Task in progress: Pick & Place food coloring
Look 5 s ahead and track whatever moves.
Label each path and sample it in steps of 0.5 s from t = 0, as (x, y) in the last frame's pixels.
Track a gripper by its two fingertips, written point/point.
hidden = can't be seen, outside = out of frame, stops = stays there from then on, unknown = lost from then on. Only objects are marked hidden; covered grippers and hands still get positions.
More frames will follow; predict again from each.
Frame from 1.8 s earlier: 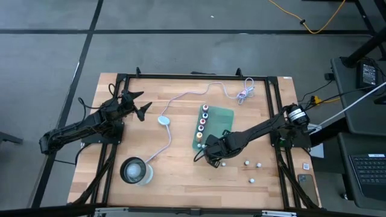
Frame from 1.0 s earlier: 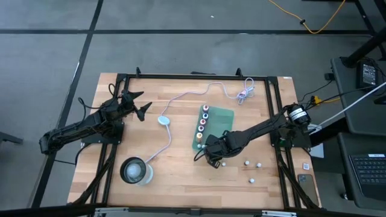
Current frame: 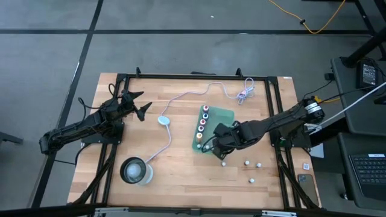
robot's right gripper: (220, 142)/(224, 136) (234, 127)/(243, 125) (245, 125)/(254, 126) (249, 125)/(257, 127) (249, 127)/(256, 130) (250, 127)/(253, 127) (248, 122)/(250, 122) (233, 117)/(235, 116) (223, 134)/(224, 132) (225, 144)/(226, 142) (224, 147)/(225, 145)

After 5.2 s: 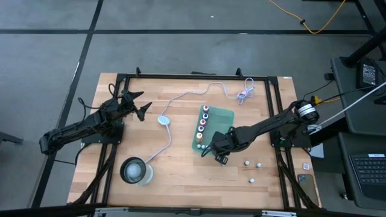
robot's right gripper: (222, 148)/(223, 146) (221, 153)/(222, 150) (221, 154)/(223, 149) (222, 147)/(225, 142) (218, 153)/(227, 147) (222, 169)/(232, 164) (219, 165)/(229, 162) (218, 163)/(228, 161) (218, 163)/(226, 161) (221, 164)/(223, 163) (223, 165)/(225, 163)

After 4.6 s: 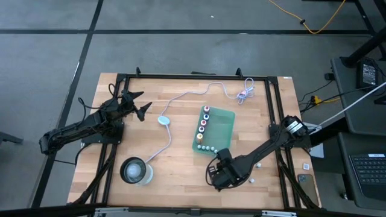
robot's right gripper: (221, 165)/(223, 164) (224, 162)/(226, 160) (224, 143)/(225, 140) (226, 142)/(227, 140) (224, 146)/(225, 143) (221, 148)/(222, 146) (222, 150)/(222, 148) (221, 151)/(223, 147) (220, 147)/(222, 142) (230, 146)/(237, 139) (239, 157)/(246, 150)

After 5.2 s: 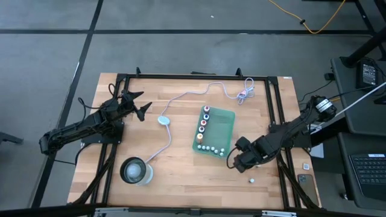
robot's right gripper: (242, 160)/(249, 154) (242, 165)/(249, 159) (244, 164)/(248, 160) (246, 163)/(247, 162) (246, 160)/(246, 160) (244, 166)/(250, 158) (245, 168)/(248, 163) (246, 163)/(248, 161) (235, 149)/(236, 146) (221, 143)/(221, 140) (223, 144)/(224, 142)

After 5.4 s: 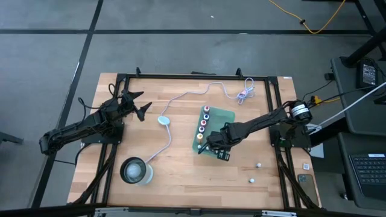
robot's right gripper: (224, 145)/(224, 142) (224, 148)/(225, 144) (224, 146)/(225, 142) (221, 146)/(223, 139) (237, 152)/(245, 146) (252, 161)/(261, 157) (255, 165)/(264, 162) (255, 165)/(261, 163) (256, 164)/(258, 163) (247, 150)/(248, 148) (226, 137)/(227, 135)

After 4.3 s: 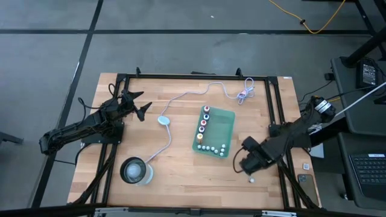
robot's right gripper: (254, 155)/(256, 154) (234, 141)/(235, 139) (222, 136)/(223, 134) (223, 139)/(224, 137) (225, 142)/(226, 140) (223, 142)/(225, 139) (224, 141)/(226, 138) (223, 141)/(225, 138) (223, 142)/(225, 139) (223, 143)/(226, 137) (221, 139)/(226, 134)

